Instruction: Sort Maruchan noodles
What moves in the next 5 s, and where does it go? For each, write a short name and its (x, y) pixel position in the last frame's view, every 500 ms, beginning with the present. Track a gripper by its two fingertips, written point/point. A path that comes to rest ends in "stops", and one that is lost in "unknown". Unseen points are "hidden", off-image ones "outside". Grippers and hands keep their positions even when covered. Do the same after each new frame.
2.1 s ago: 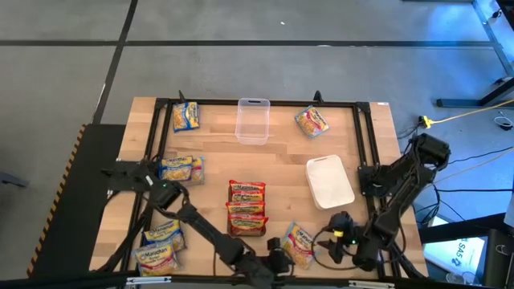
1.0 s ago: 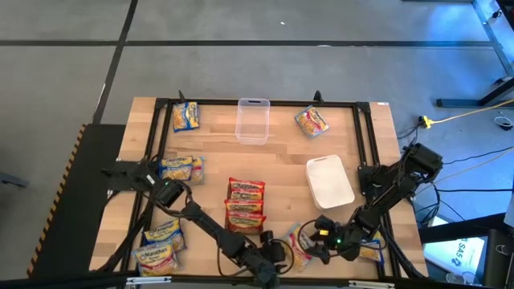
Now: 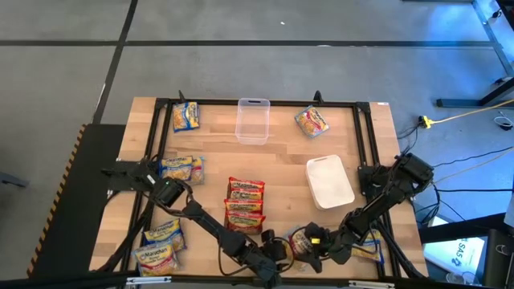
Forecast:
pink Maruchan noodle packet: (300, 246) (304, 252) (312, 211) (318, 195) (324, 180) (324, 173) (324, 166) (325, 165) (321, 155) (319, 166) (314, 172)
white plastic container: (329, 181) (329, 181) (329, 181) (330, 182) (330, 183) (326, 185) (327, 181) (329, 179) (325, 172) (321, 171) (312, 173)
robot's left gripper: (287, 254)/(289, 264) (284, 270)/(284, 280) (270, 278)/outside (257, 255)/(255, 266) (260, 249)/(258, 259) stops
robot's right gripper: (293, 259)/(295, 248) (301, 264)/(300, 259) (313, 222)/(312, 216) (327, 179)/(328, 174) (324, 182)/(324, 177) (318, 178)/(319, 172) (323, 174)/(325, 169) (321, 174)/(322, 168) (319, 165)/(321, 160) (322, 182)/(322, 176) (311, 184)/(312, 179)

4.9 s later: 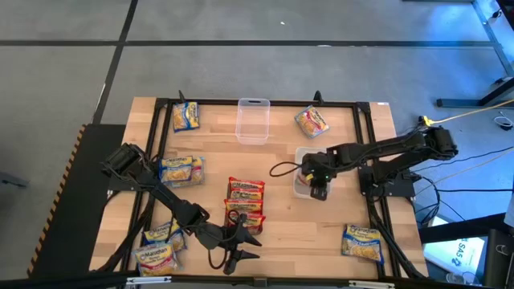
pink Maruchan noodle packet: (314, 174) (314, 165) (313, 157) stops
robot's left gripper: (261, 246)/(260, 257) (262, 246)/(260, 257) (261, 248)/(259, 259) (260, 254)/(256, 264) (265, 246)/(262, 256) (247, 231)/(246, 242) (198, 239)/(201, 246) (166, 239)/(170, 247) (153, 241)/(156, 250) (154, 241)/(157, 251) (157, 243)/(158, 254)
robot's right gripper: (311, 186)/(311, 181) (310, 173)/(311, 168) (310, 165)/(311, 159) (312, 158)/(315, 146) (312, 156)/(315, 143) (311, 181)/(314, 168) (305, 236)/(304, 221) (298, 257)/(296, 242) (294, 263)/(292, 248) (292, 263)/(290, 247) (289, 259)/(288, 244)

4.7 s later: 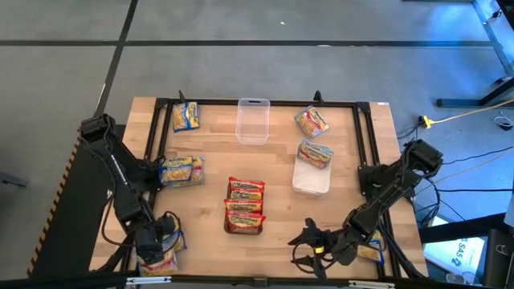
pink Maruchan noodle packet: (156, 259) (156, 260) (158, 262) (168, 262) (183, 262) (210, 259) (249, 252) (265, 245) (268, 243) (271, 241) (283, 235)
robot's left gripper: (152, 243)/(154, 253) (160, 242)/(162, 252) (165, 250)/(165, 260) (163, 259)/(164, 264) (167, 262)/(167, 264) (209, 253)/(209, 255) (248, 249)/(248, 252) (261, 243)/(262, 246) (263, 244)/(264, 247) (258, 238)/(260, 249) (247, 237)/(248, 248)
robot's right gripper: (291, 261)/(289, 246) (289, 259)/(288, 244) (288, 257)/(287, 242) (288, 257)/(287, 242) (287, 258)/(286, 241) (284, 266)/(282, 247) (278, 267)/(276, 247) (271, 255)/(272, 236) (266, 252)/(266, 241) (271, 249)/(271, 245) (294, 240)/(294, 236)

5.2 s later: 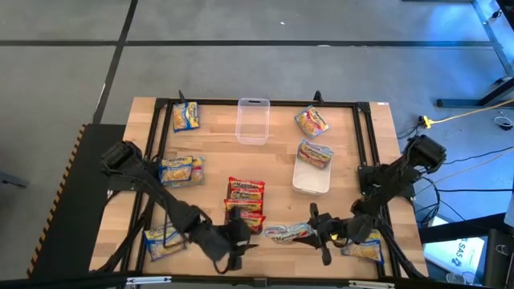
pink Maruchan noodle packet: (288, 233) (288, 225) (290, 220) (289, 218) (288, 217) (282, 216) (281, 214) (281, 214) (284, 213) (295, 199) (312, 166)
robot's left gripper: (257, 234)/(258, 245) (270, 222)/(272, 234) (279, 217)/(281, 234) (286, 214)/(287, 228) (284, 215)/(285, 226) (273, 215)/(274, 225) (273, 214)/(274, 224) (272, 214)/(273, 223) (272, 213)/(274, 225) (258, 210)/(259, 223) (257, 218)/(258, 231)
robot's right gripper: (292, 238)/(291, 234) (295, 231)/(293, 226) (294, 229)/(293, 224) (290, 225)/(289, 220) (295, 231)/(291, 214) (313, 221)/(307, 202) (285, 222)/(283, 201) (277, 227)/(276, 208) (277, 221)/(276, 215) (296, 203)/(296, 199) (315, 168)/(315, 165)

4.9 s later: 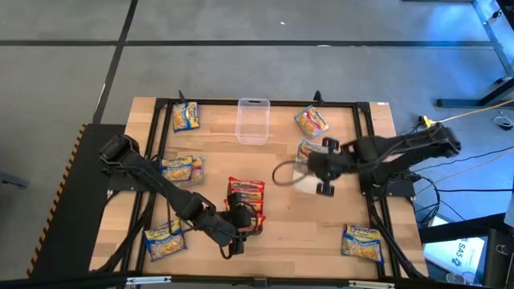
pink Maruchan noodle packet: (312, 121) (312, 121) (312, 121) (312, 121) (312, 121) (312, 121) (312, 121) (317, 126) (332, 139) (347, 153) (347, 153)
robot's left gripper: (257, 217)/(257, 231) (257, 218)/(258, 231) (257, 218)/(258, 231) (257, 219)/(258, 232) (258, 219)/(259, 233) (259, 212)/(260, 225) (261, 195)/(264, 208) (262, 193)/(265, 205) (260, 203)/(262, 216) (259, 208)/(260, 221) (259, 208)/(261, 221)
robot's right gripper: (313, 171)/(314, 168) (312, 164)/(312, 162) (313, 167)/(313, 165) (312, 169)/(313, 162) (315, 163)/(317, 153) (310, 140)/(312, 134) (310, 116)/(310, 115) (311, 118)/(311, 118) (342, 134)/(342, 134) (349, 147)/(349, 147) (342, 153)/(342, 153)

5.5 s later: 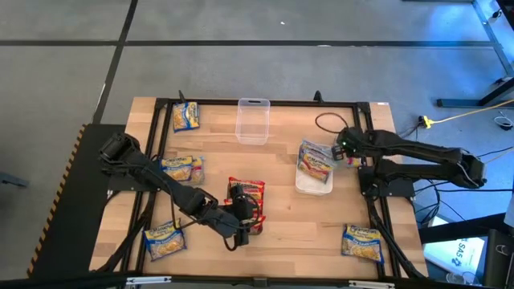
pink Maruchan noodle packet: (317, 153) (317, 153) (317, 153) (316, 152) (312, 149) (308, 147) stops
pink Maruchan noodle packet: (316, 165) (316, 164) (316, 163) (315, 161) (312, 159) (308, 156) stops
pink Maruchan noodle packet: (348, 153) (348, 153) (348, 153) (348, 153) (348, 153) (348, 153) (345, 159) (339, 175) (333, 192) (324, 204) (313, 213)
white plastic container: (315, 169) (315, 169) (315, 169) (314, 169) (311, 166) (308, 162) stops
robot's left gripper: (260, 208)/(261, 221) (260, 208)/(261, 221) (259, 208)/(261, 221) (260, 207)/(262, 220) (259, 209)/(260, 222) (258, 210)/(260, 224) (257, 212)/(259, 226) (259, 213)/(260, 226) (260, 213)/(261, 227) (260, 213)/(261, 227) (269, 225)/(270, 238)
robot's right gripper: (348, 149)/(348, 149) (331, 169)/(331, 169) (334, 197)/(334, 197) (333, 173)/(333, 173) (324, 160)/(324, 160) (344, 153)/(344, 153) (349, 158)/(349, 158) (341, 171)/(341, 171) (335, 188)/(335, 188) (324, 219)/(324, 219) (306, 228)/(306, 228)

